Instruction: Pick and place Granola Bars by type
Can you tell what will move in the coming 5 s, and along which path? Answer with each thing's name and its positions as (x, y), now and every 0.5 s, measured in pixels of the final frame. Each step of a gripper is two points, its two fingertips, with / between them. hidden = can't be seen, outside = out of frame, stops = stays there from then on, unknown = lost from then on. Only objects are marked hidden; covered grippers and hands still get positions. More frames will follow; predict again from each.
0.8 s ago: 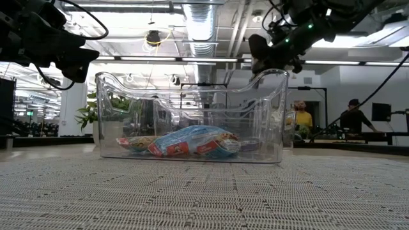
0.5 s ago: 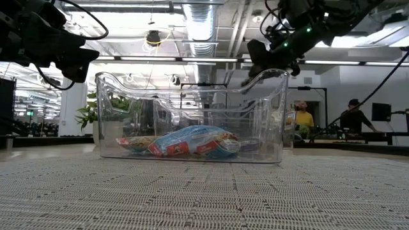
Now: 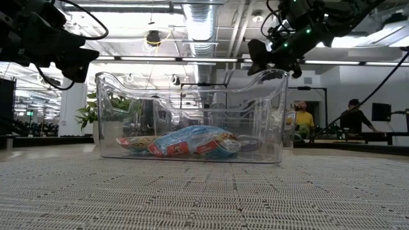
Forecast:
robot's right gripper: (248, 73)/(260, 77) (236, 33)/(240, 48) outside/(280, 20) (341, 9)/(321, 36) (360, 16)/(334, 41) (352, 37)/(330, 58) stops

